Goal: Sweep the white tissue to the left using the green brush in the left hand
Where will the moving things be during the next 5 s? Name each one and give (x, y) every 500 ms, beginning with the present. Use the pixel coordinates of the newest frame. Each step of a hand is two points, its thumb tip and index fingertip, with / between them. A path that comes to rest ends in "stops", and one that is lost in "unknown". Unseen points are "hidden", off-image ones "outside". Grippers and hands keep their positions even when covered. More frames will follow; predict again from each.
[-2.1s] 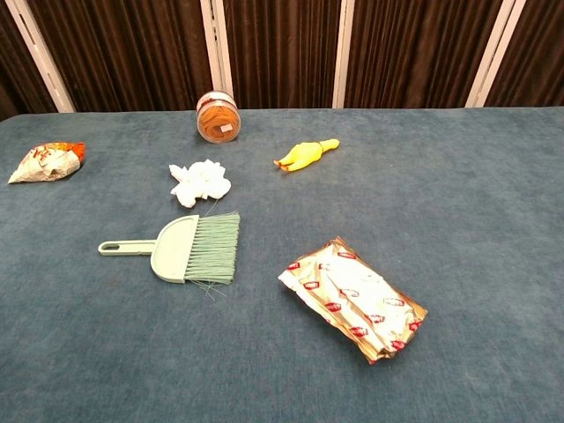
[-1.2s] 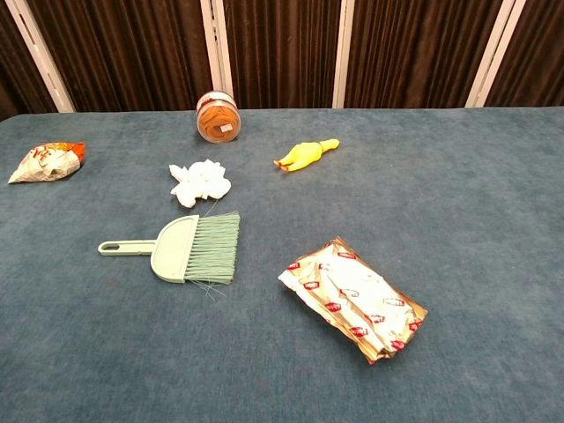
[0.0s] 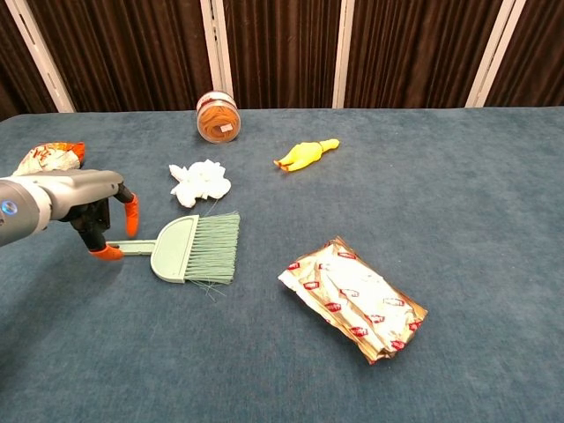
green brush: (180, 249) (180, 249) (175, 235) (186, 184) (203, 169) (207, 164) (167, 135) (97, 109) (132, 110) (191, 127) (219, 156)
robot hand with orange fingertips: (121, 255)/(131, 234) (130, 263)/(139, 240) (125, 233)/(133, 212) (137, 182)/(143, 162) (160, 165)/(164, 146) (170, 163)/(174, 146) (125, 150)/(127, 136) (49, 116)/(49, 103) (88, 107)/(93, 96) (150, 112)/(158, 102) (188, 131)/(196, 123)

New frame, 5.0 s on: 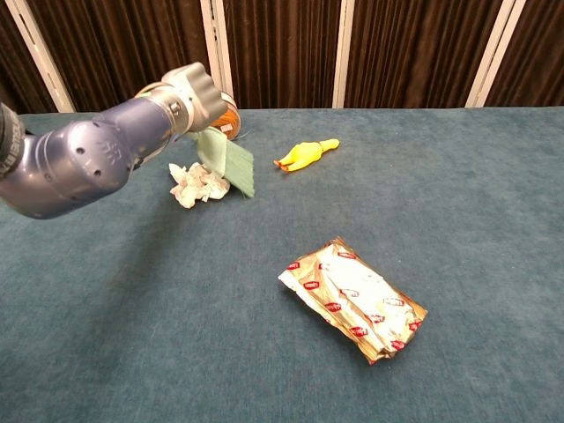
green brush: (219, 156) (187, 166) (124, 150) (115, 123) (194, 140) (170, 172) (60, 170) (88, 85) (173, 137) (197, 157) (145, 162)
large crumpled white tissue: (194, 176) (188, 179) (170, 183) (147, 190) (147, 190) (147, 190) (118, 197) (113, 197) stops
crumpled white tissue: (214, 184) (207, 187) (193, 183) (189, 194) (189, 194) hidden (135, 174) (170, 151) (185, 165) stops
small crumpled white tissue: (185, 194) (185, 194) (176, 204) (152, 243) stops
robot hand with orange fingertips: (188, 131)/(196, 123) (146, 148)/(155, 139) (63, 123)/(78, 117) (50, 76)/(69, 70) (138, 105)/(154, 96) (115, 136)/(131, 128) (0, 141)/(7, 133) (0, 44)/(13, 36) (104, 110)/(119, 100) (141, 137)/(153, 129) (74, 144)/(89, 135)

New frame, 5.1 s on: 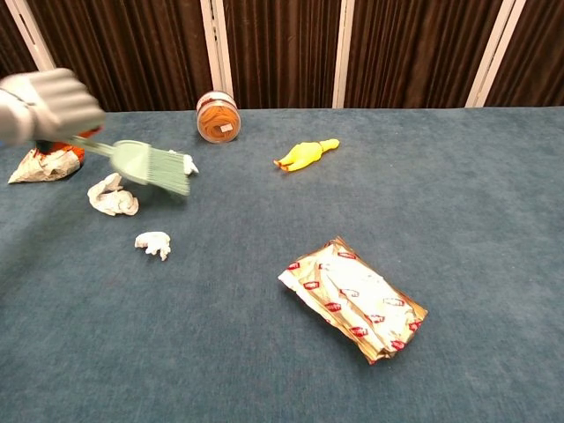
green brush: (137, 163) (51, 148) (103, 122) (201, 167) (180, 218) (146, 214) (84, 162) (136, 134) (192, 195) (137, 184) (67, 150)
crumpled white tissue: (182, 164) (146, 170) stops
small crumpled white tissue: (154, 244) (154, 244) (154, 244) (154, 244) hidden hidden (163, 211) (180, 212) hidden hidden (140, 192)
robot hand with orange fingertips: (65, 145)/(80, 136) (0, 126)/(0, 115) (38, 100)/(42, 89) (125, 132)/(140, 121) (110, 168)/(127, 161) (80, 170)/(97, 164) (19, 122)/(30, 114) (63, 96)/(77, 86) (125, 152)/(142, 145) (71, 140)/(89, 134) (0, 106)/(16, 100)

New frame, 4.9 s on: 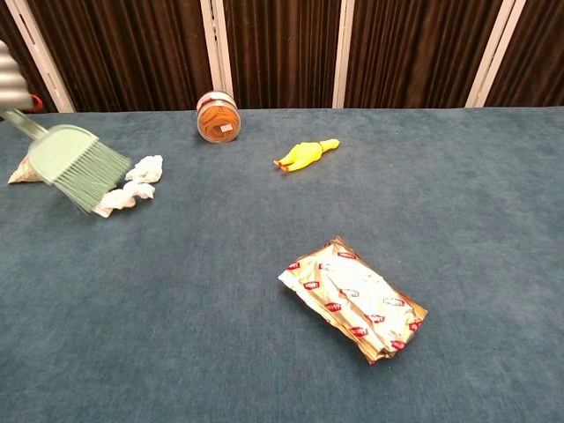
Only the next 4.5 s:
green brush: (68, 157) (60, 103) (106, 130) (137, 172) (142, 194) (79, 173) (12, 123) (37, 145) (104, 212) (141, 251)
small crumpled white tissue: (139, 190) (147, 202) (159, 211) hidden hidden hidden (136, 205) stops
robot hand with orange fingertips: (0, 113)/(18, 107) (0, 63)/(0, 55) (24, 103)/(37, 91) (59, 148)/(72, 136) (72, 164)/(87, 154) (60, 157)/(75, 149) outside outside (50, 236)/(62, 219) (36, 238)/(76, 187)

